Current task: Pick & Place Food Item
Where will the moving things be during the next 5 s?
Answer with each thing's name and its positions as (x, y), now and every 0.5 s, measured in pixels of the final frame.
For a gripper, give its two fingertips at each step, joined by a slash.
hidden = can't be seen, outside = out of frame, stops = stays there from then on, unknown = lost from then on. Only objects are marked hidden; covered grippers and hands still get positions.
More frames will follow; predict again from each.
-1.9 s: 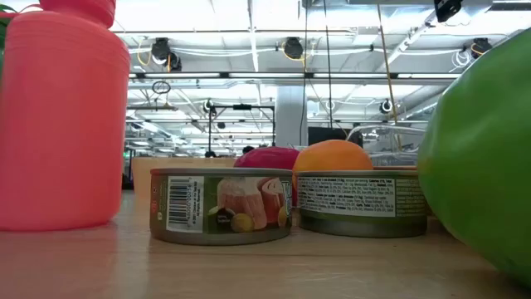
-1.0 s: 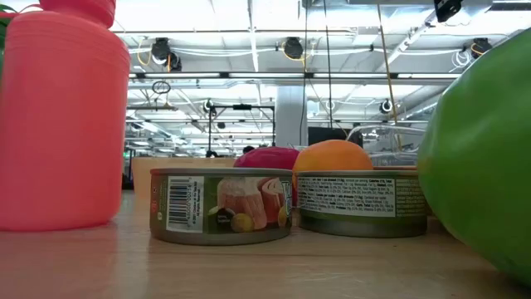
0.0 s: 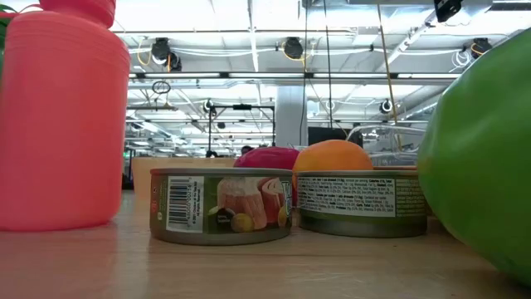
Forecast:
robot's left gripper: outside outside outside outside outside outside outside (110, 1)/outside outside outside (121, 1)/outside
robot's right gripper: outside outside outside outside outside outside outside outside outside outside/(383, 18) (513, 138)/(505, 157)

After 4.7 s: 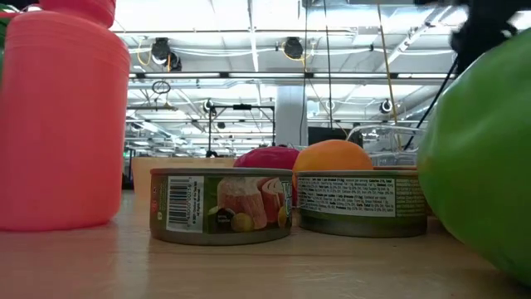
purple grape bunch: hidden hidden hidden (461, 108) (422, 44) hidden hidden hidden hidden hidden hidden
robot's left gripper: outside (127, 3)/outside (136, 11)/(130, 5) (136, 12)/(130, 5) (141, 3)/outside (157, 22)/(156, 18) (164, 34)/(163, 31) (164, 34)/(163, 31) (169, 36)/(168, 30) (223, 72)/(216, 50) (262, 120)/(262, 100)
robot's right gripper: (458, 53)/(453, 82) (527, 162)/(516, 183) (527, 172)/(522, 180) (489, 88)/(489, 89) (424, 13)/(424, 13) (394, 36)/(394, 36) (404, 99)/(404, 99) (399, 120)/(409, 119) (361, 77)/(367, 90) (359, 44)/(361, 59) (359, 33)/(360, 47)

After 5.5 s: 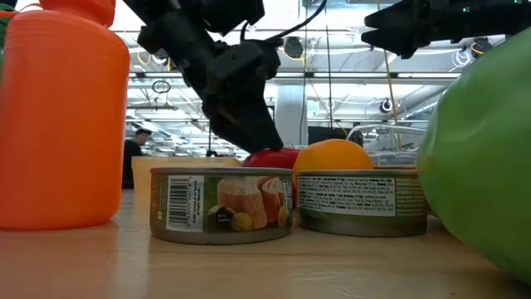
red bell pepper: (276, 175) (286, 175) (288, 174) (279, 173) (271, 171) (268, 170) (268, 170) (271, 168) (276, 71) (279, 63) (246, 167)
robot's left gripper: (270, 164)/(280, 154) (266, 173)/(274, 167) (265, 174)/(270, 171) (251, 134)/(261, 110) (270, 117)/(277, 106) (281, 132)/(281, 133) (274, 139)/(274, 140) (275, 137)/(274, 138) (266, 45)/(266, 45) (267, 40)/(267, 39) (269, 29)/(269, 29)
robot's right gripper: (362, 23)/(361, 38) (365, 16)/(361, 33) (365, 16)/(361, 33) (363, 17)/(360, 35) (360, 20)/(357, 37) (360, 20)/(357, 37) (361, 21)/(357, 37) (361, 20)/(357, 37) (358, 24)/(355, 41) (318, 40)/(316, 57) (280, 51)/(284, 68)

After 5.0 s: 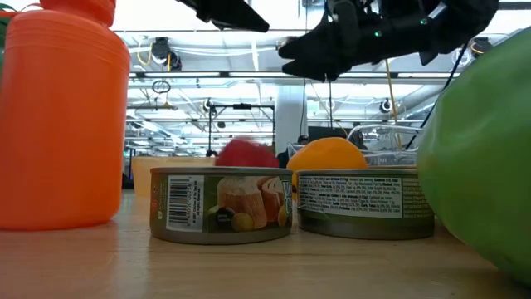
red bell pepper: (246, 167) (304, 169) (302, 173) (303, 166) (307, 134) (310, 102) (344, 113) (369, 151) (371, 169) stops
robot's left gripper: (269, 29)/(269, 29) (257, 52)/(258, 50) (248, 66)/(252, 60) (243, 72)/(247, 66) (243, 72)/(247, 65) (243, 72)/(247, 65) (243, 71)/(247, 66) (243, 72)/(247, 65) (243, 72)/(248, 65) (289, 114)/(290, 108) (313, 152)/(320, 151)
robot's right gripper: (280, 51)/(284, 68) (281, 79)/(285, 94) (280, 140)/(280, 139) (292, 171)/(289, 171) (292, 173)/(288, 171) (281, 98)/(279, 103) (335, 105)/(343, 106) (357, 136)/(373, 134) (353, 133)/(372, 132) (330, 56)/(338, 66) (339, 46)/(335, 62)

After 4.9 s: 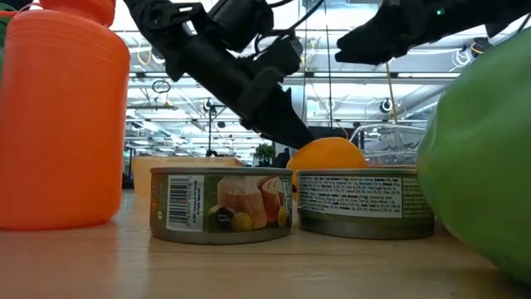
green pear: hidden hidden hidden hidden (334, 121) (348, 69) (368, 115) (377, 135) (388, 156) (393, 164) (395, 164)
robot's left gripper: (313, 150)/(320, 148) (308, 151)/(315, 149) (275, 94)/(280, 86) (271, 99)/(274, 92) (270, 99)/(274, 93) (270, 100)/(273, 93) (270, 100)/(273, 93) (270, 100)/(274, 93) (270, 100)/(274, 93) (270, 100)/(274, 93) (272, 97)/(277, 86)
robot's right gripper: (336, 44)/(335, 58) (334, 94)/(327, 103) (331, 144)/(318, 142) (348, 191)/(329, 183) (320, 116)/(310, 121) (333, 64)/(336, 68) (354, 121)/(369, 120) (367, 143)/(386, 141) (365, 147)/(386, 143) (341, 114)/(356, 121) (357, 10)/(343, 40)

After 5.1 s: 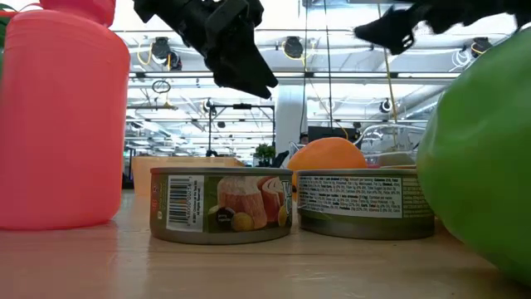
green tuna can: (366, 204) (365, 204) (364, 204) (360, 204) (356, 203) stops
yellow mango: hidden hidden hidden hidden (388, 48) (345, 63) (332, 72) (328, 77) (324, 69) (323, 53) (329, 24)
robot's left gripper: (272, 96)/(278, 84) (276, 88)/(286, 70) (278, 86)/(288, 67) (279, 86)/(288, 67) (282, 81)/(291, 62) (288, 69)/(293, 54) (275, 83)/(283, 77) (290, 70)/(303, 49) (309, 72)/(325, 50) (311, 66)/(321, 55) (308, 20)/(317, 11)
robot's right gripper: outside/(352, 32) (478, 33)/(397, 75) (529, 135)/(413, 146) (512, 173)/(427, 171) (451, 68)/(402, 84) (355, 69)/(354, 66) (348, 81)/(348, 74) (346, 82)/(347, 75) (338, 69)/(340, 64) (337, 69)/(340, 64) (374, 67)/(379, 69)

